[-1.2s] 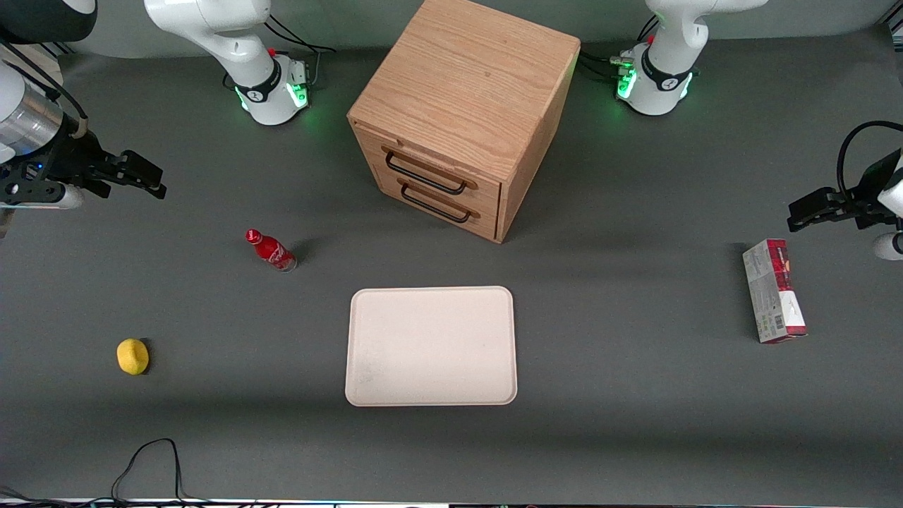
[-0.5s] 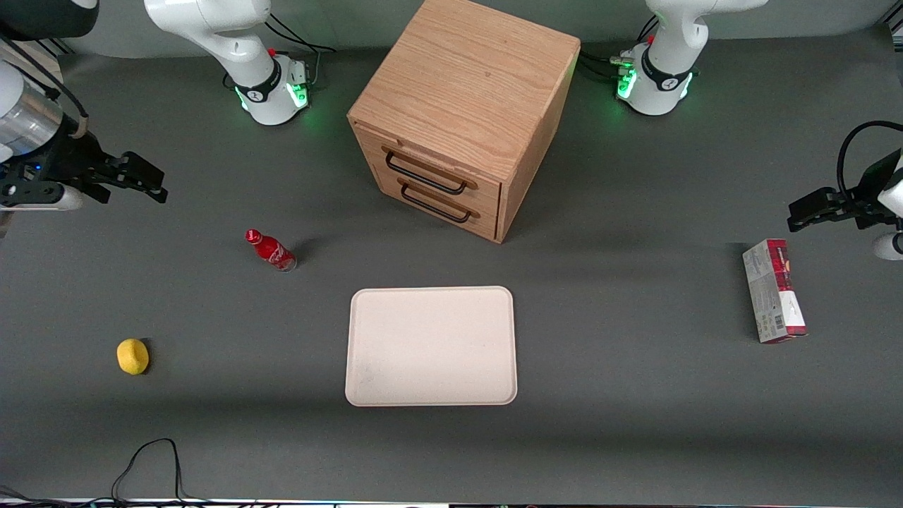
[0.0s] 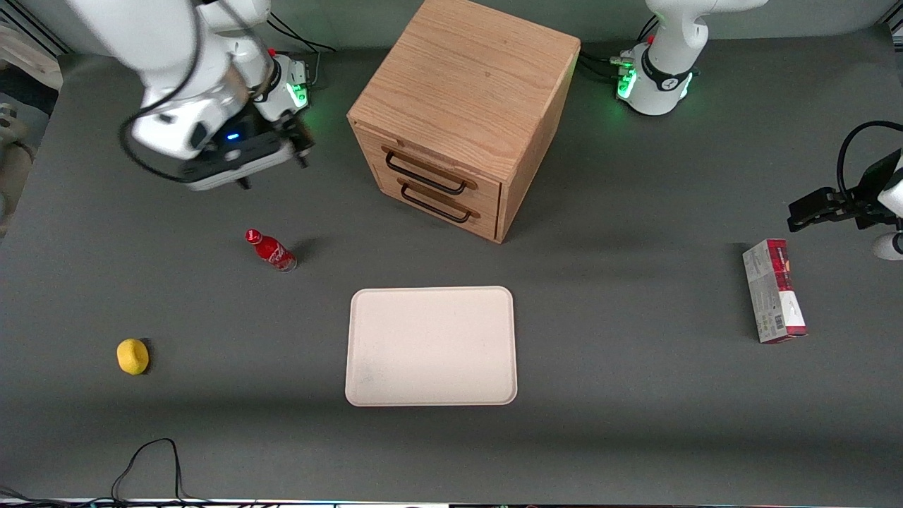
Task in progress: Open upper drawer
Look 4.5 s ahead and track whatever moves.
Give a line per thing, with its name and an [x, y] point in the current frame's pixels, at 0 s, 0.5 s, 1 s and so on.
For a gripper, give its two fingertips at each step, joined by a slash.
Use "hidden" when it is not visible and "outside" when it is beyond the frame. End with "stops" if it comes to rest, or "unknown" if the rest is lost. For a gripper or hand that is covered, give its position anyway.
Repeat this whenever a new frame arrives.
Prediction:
wooden upper drawer with black handle: [454, 116] [454, 116] [454, 116] [454, 116] [454, 116] [452, 121] [439, 143] [421, 177] [406, 206] [401, 214]
gripper: [249, 184]/[302, 165] [350, 169]/[384, 130] [384, 194]/[407, 151] [396, 209]/[417, 168] [405, 212]/[425, 173] [403, 217]/[423, 179] [389, 248]/[411, 209] [360, 289]/[385, 251] [338, 315]/[368, 278] [301, 335]/[338, 295]

